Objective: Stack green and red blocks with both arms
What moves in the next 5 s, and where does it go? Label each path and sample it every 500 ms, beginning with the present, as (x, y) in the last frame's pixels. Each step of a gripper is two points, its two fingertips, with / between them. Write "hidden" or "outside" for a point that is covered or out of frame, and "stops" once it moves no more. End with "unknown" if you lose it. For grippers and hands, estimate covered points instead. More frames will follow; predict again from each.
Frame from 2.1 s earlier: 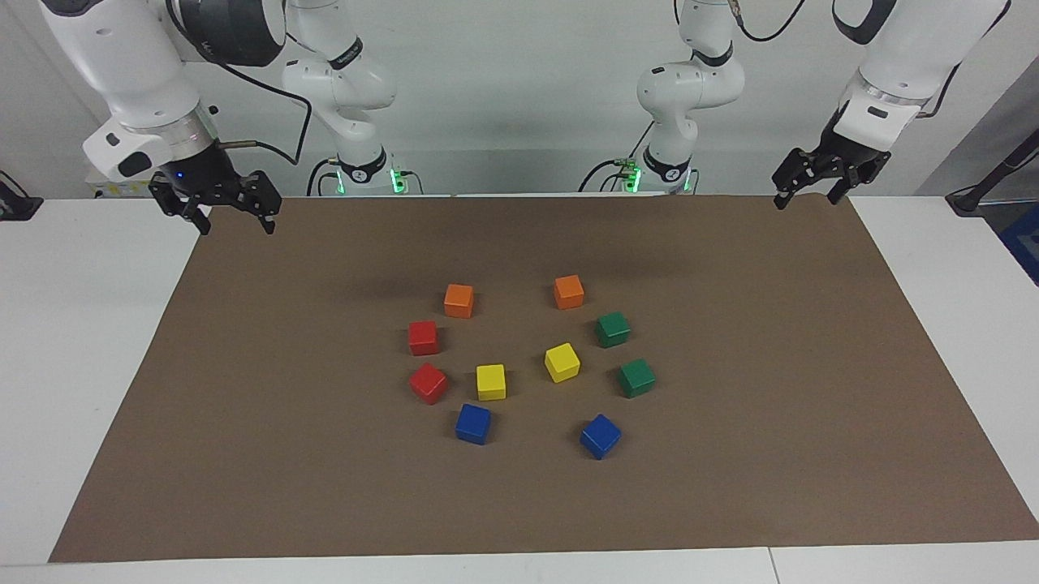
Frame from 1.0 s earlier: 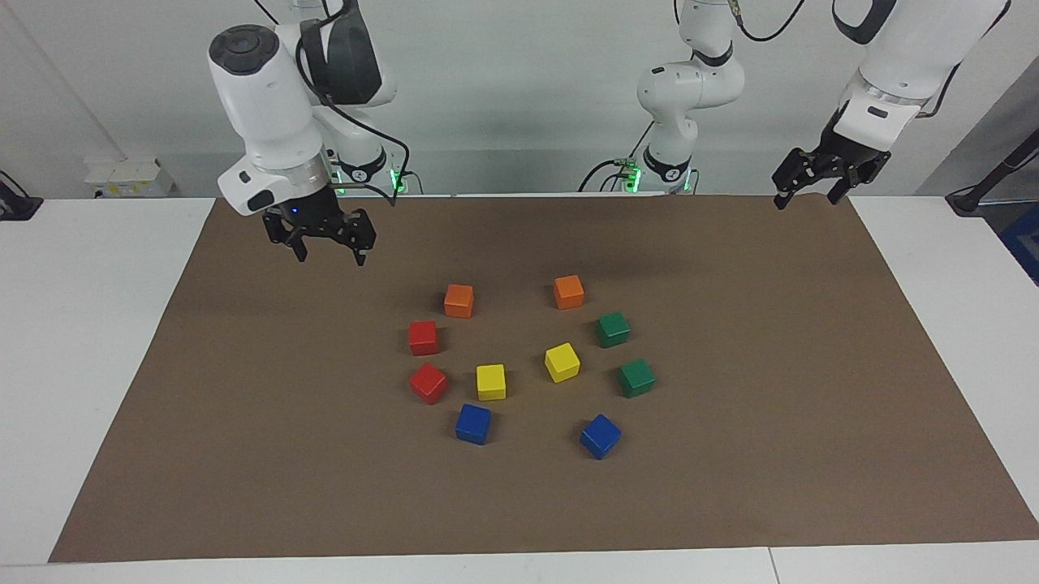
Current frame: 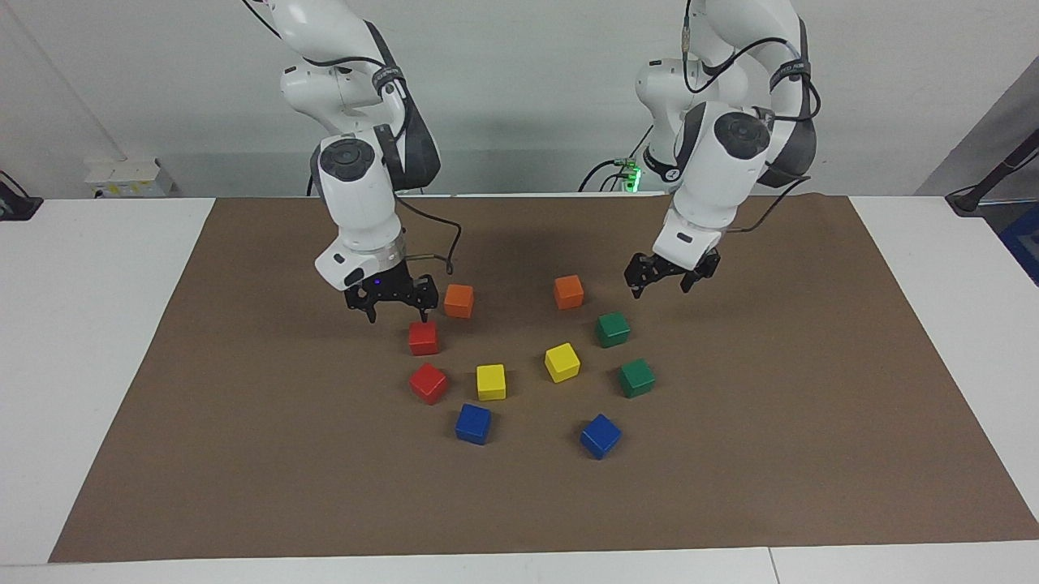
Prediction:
red cube: (424, 337) (424, 337) (424, 337) (424, 337) (424, 337) (424, 337) (423, 338) (389, 345) (282, 363) (267, 368) (271, 368)
green cube: (612, 329) (612, 329) (612, 329) (612, 330) (614, 331) (645, 329) (747, 323) (811, 317) stops
robot's left gripper: (640, 295)/(684, 289) (619, 322)/(660, 313) (599, 336)/(638, 323) (597, 345)/(632, 330) (599, 348)/(629, 337) (612, 349)/(634, 342) (736, 335)/(760, 331) (799, 327)/(823, 325) (794, 333)/(818, 332) (796, 334)/(820, 333) (796, 332)/(839, 331)
robot's right gripper: (376, 319)/(423, 319) (388, 332)/(435, 331) (390, 332)/(435, 331) (391, 329)/(435, 328) (397, 328)/(441, 326) (397, 329)/(441, 327) (399, 333)/(442, 331) (393, 340)/(419, 338) (252, 360)/(281, 357) (256, 364)/(284, 362) (259, 365)/(287, 362)

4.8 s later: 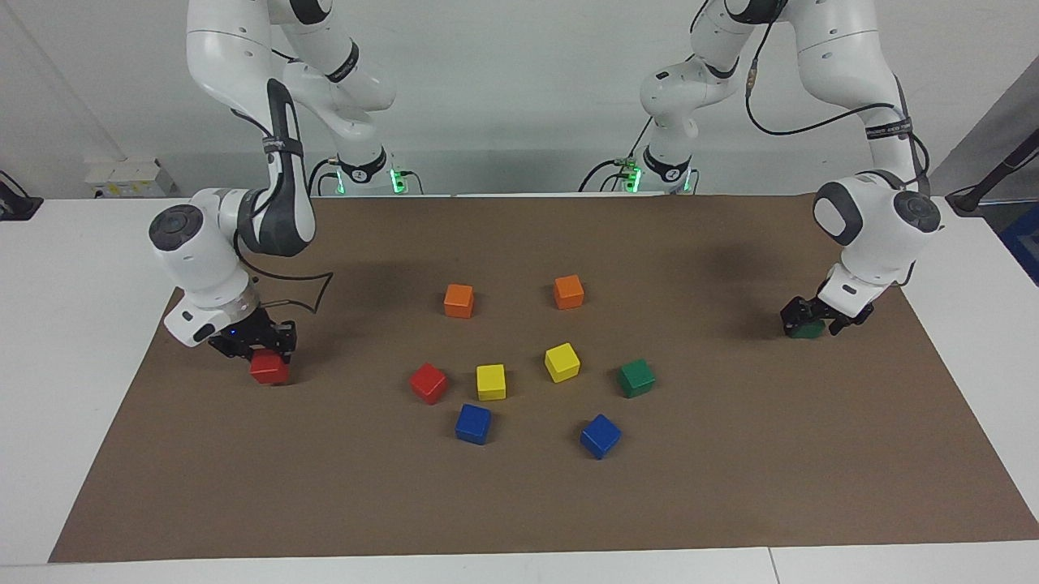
green cube: (636, 378) (636, 378) (636, 378) (636, 378) (636, 378) (636, 377) (683, 366) (773, 329) (826, 313) stops
robot's left gripper: (792, 332)/(834, 332) (758, 341)/(801, 332) (658, 360)/(698, 344) (632, 381)/(671, 362) (628, 392)/(665, 374) (625, 387)/(647, 377) (656, 384)/(679, 374) (766, 336)/(793, 331) (814, 315)/(840, 315) stops
robot's right gripper: (258, 363)/(286, 361) (261, 368)/(289, 365) (260, 369)/(292, 366) (241, 357)/(290, 352) (299, 333)/(354, 332) (381, 346)/(432, 329) (403, 373)/(448, 350) (408, 377)/(453, 354) (409, 387)/(454, 364) (405, 392)/(449, 370) (409, 396)/(452, 375)

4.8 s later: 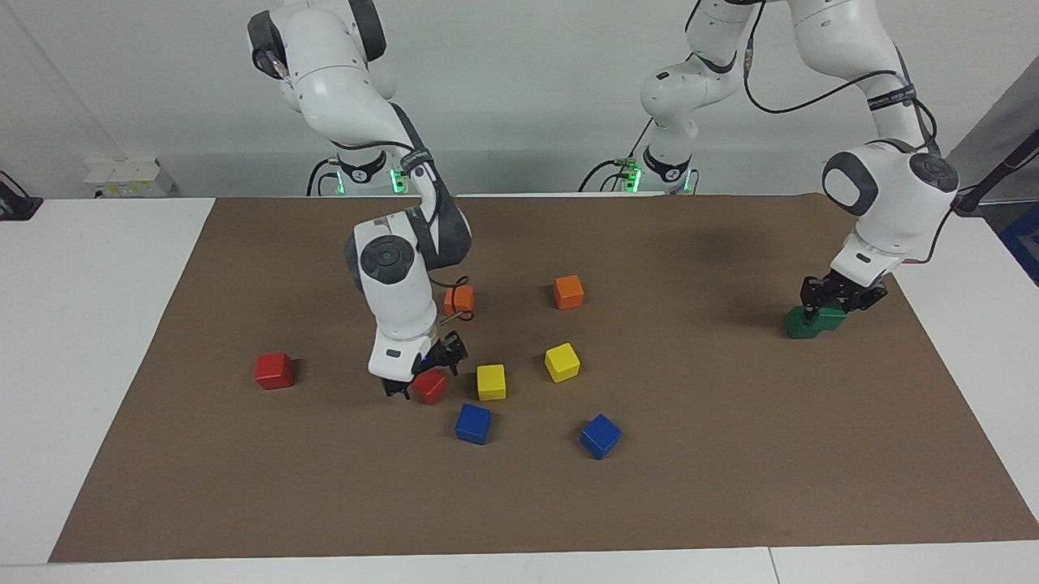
red cube: (430, 384) (424, 385) (387, 382) (310, 375) (231, 366) (254, 368) stops
robot's left gripper: (812, 317)/(838, 318) (809, 317)/(834, 318) (803, 315)/(840, 317) (813, 306)/(859, 309) (839, 290)/(889, 290) (815, 251)/(864, 245) (815, 232)/(864, 224) (819, 230)/(866, 222) (821, 217)/(871, 211) (805, 216)/(857, 211) (801, 216)/(853, 210)
robot's right gripper: (409, 395)/(452, 374) (410, 395)/(452, 374) (416, 389)/(441, 376) (282, 377)/(314, 371) (216, 362)/(245, 360) (248, 366)/(276, 365) stops

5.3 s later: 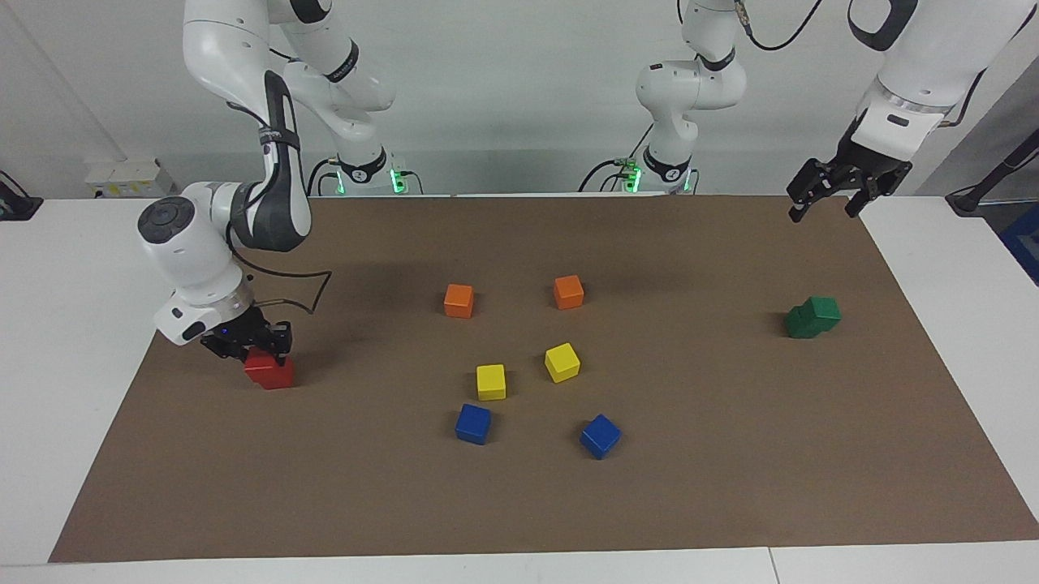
robot's right gripper: (252, 365)/(281, 363) (254, 361)/(282, 359) (253, 361)/(282, 359) (241, 359)/(290, 355) (227, 344)/(281, 339) (223, 262)/(281, 260) (221, 247)/(280, 245) (217, 237)/(278, 236) (232, 226)/(294, 223) stops

